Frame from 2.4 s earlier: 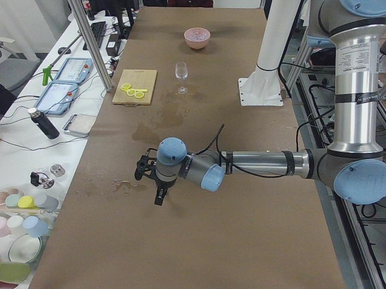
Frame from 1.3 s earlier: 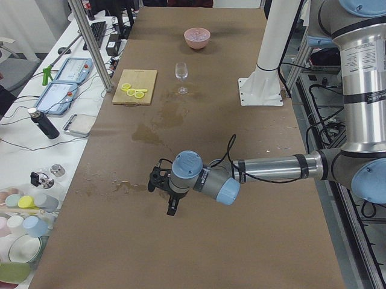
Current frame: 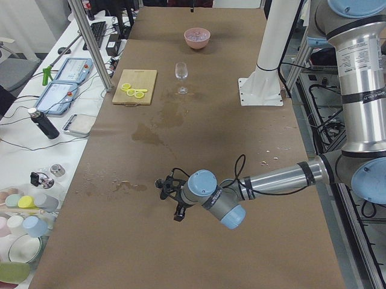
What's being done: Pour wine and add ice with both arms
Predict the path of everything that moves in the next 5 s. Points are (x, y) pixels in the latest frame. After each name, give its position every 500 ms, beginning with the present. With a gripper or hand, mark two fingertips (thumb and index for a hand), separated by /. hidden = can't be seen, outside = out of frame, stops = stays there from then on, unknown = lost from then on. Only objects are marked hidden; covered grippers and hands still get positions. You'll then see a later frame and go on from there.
robot's left gripper: (177, 216)/(184, 196) (177, 214)/(184, 195) (171, 213)/(179, 196) (173, 207)/(181, 190) (168, 202)/(176, 185) (164, 202)/(172, 185) (165, 202)/(173, 186) (166, 203)/(175, 187) (166, 201)/(175, 185) (161, 200)/(170, 184) (159, 199)/(168, 183)
robot's right gripper: (192, 17)/(194, 12) (192, 26)/(194, 21) (193, 31)/(195, 26) (195, 36)/(196, 31) (194, 41)/(195, 36) (191, 42)/(192, 38) (191, 41)/(192, 38) (191, 41)/(193, 37) (193, 43)/(194, 38) (195, 43)/(196, 39) (197, 42)/(197, 40)

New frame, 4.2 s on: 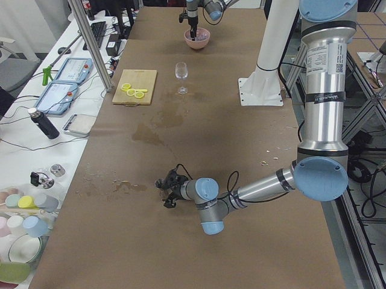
steel jigger: (162, 188) (162, 188) (162, 188) (162, 188) (162, 188) (162, 188) (162, 188) (160, 185) (156, 179) (152, 173) (148, 161)
clear ice cube: (195, 39) (195, 39) (195, 39) (195, 39) (195, 39) (195, 39) (195, 39) (194, 37) (193, 34) (192, 32) (191, 29)
robot's left gripper: (164, 200)/(173, 184) (160, 201)/(168, 184) (159, 198)/(167, 183) (159, 197)/(167, 183) (158, 196)/(164, 184) (157, 195)/(163, 185) (158, 194)/(162, 186) (156, 191)/(159, 185) (156, 188)/(158, 184) (154, 181)/(155, 178) (148, 166)/(150, 162)
robot's right gripper: (194, 43)/(195, 39) (196, 42)/(197, 40) (197, 42)/(197, 40) (197, 42)/(197, 40) (196, 42)/(197, 40) (195, 42)/(196, 39) (195, 42)/(196, 40) (195, 41)/(195, 40) (193, 39)/(194, 37) (192, 36)/(193, 35) (192, 32)/(193, 30)

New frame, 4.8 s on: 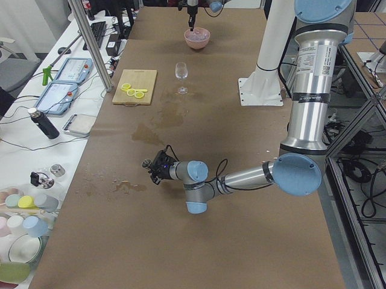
steel jigger: (150, 169) (145, 152) (140, 134) (136, 117) (142, 102) (149, 88) (156, 74) (161, 67) (163, 66) (166, 65) (169, 65)
clear ice cube: (192, 30) (190, 28) (189, 25) (188, 23) (189, 20) (190, 17) (191, 14) stops
robot's left gripper: (150, 174)/(152, 171) (146, 155)/(148, 151) (141, 138)/(143, 134) (135, 120)/(138, 117) (138, 102)/(140, 99) (147, 86)/(150, 84) (151, 77)/(154, 76) (156, 69)/(159, 69) (161, 69)/(164, 70) (162, 68)/(164, 69) (165, 66)/(167, 68)
robot's right gripper: (192, 34)/(192, 32) (191, 30)/(192, 28) (190, 28)/(191, 27) (188, 26)/(189, 25) (187, 24)/(188, 22) (191, 20)/(191, 19) (192, 17)/(193, 16) stops

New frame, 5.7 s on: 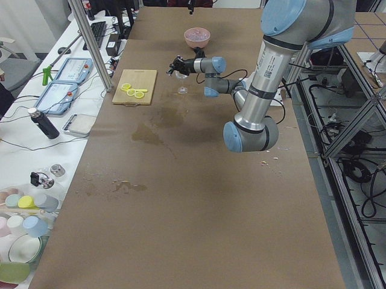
steel jigger: (174, 66) (173, 66) (173, 65) (172, 64) (172, 64) (176, 63) (172, 70) (164, 81) (155, 92) (151, 113) (148, 135)
clear ice cube: (191, 14) (190, 14) (190, 13) (189, 14) (188, 15) (186, 17) (185, 23) (183, 31) (181, 39) (182, 47) (182, 56)
robot's left gripper: (170, 67)/(172, 69) (169, 67)/(171, 70) (168, 65)/(170, 68) (168, 65)/(169, 68) (168, 64)/(169, 68) (172, 64)/(174, 67) (174, 64)/(176, 66) (165, 77)/(167, 77) (151, 94)/(153, 92) (142, 117)/(144, 115) (138, 140)/(140, 137)
robot's right gripper: (191, 17)/(192, 15) (190, 16)/(191, 15) (190, 16)/(191, 15) (190, 16)/(191, 15) (189, 17)/(190, 16) (187, 19)/(187, 18) (185, 25)/(186, 24) (185, 32)/(185, 31) (181, 41)/(182, 39) (179, 50)/(179, 49) (181, 61)/(181, 58)

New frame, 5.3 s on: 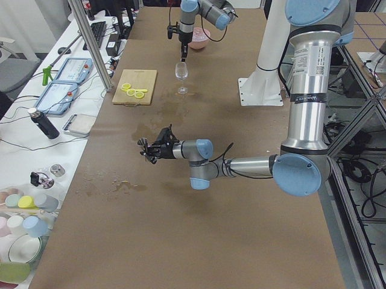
steel jigger: (145, 149) (147, 157) (148, 166) (150, 171) (152, 174) (154, 176) (155, 176) (156, 175) (158, 176) (159, 178) (159, 179)
clear ice cube: (183, 61) (182, 67) (182, 73) stops
robot's left gripper: (141, 153)/(143, 150) (142, 160)/(144, 157) (143, 170)/(145, 166) (144, 178)/(146, 174) (148, 181)/(149, 178) (151, 180)/(153, 177) (152, 179)/(154, 175) (153, 178)/(154, 175) (152, 179)/(154, 173) (153, 184)/(159, 170) (158, 191)/(164, 175)
robot's right gripper: (183, 64)/(183, 61) (183, 64)/(182, 61) (178, 59)/(177, 54) (177, 40)/(177, 35) (183, 29)/(182, 22) (182, 15)/(180, 9) (180, 6)/(178, 2) (183, 7)/(182, 2) (186, 7)/(185, 2) stops

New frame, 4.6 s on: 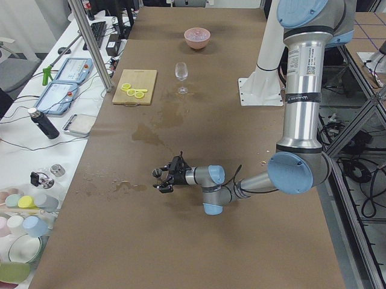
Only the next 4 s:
hand on the right: outside outside outside outside (321, 95)/(321, 98) (313, 93)/(311, 97) (311, 89)/(310, 94) (311, 88)/(310, 93) (308, 92)/(305, 96)
robot's left gripper: (154, 186)/(160, 170) (161, 192)/(167, 176) (171, 194)/(177, 177) (158, 192)/(163, 174) (141, 190)/(147, 171) (137, 189)/(144, 169) (138, 185)/(146, 166) (140, 190)/(149, 171) (140, 194)/(150, 174)

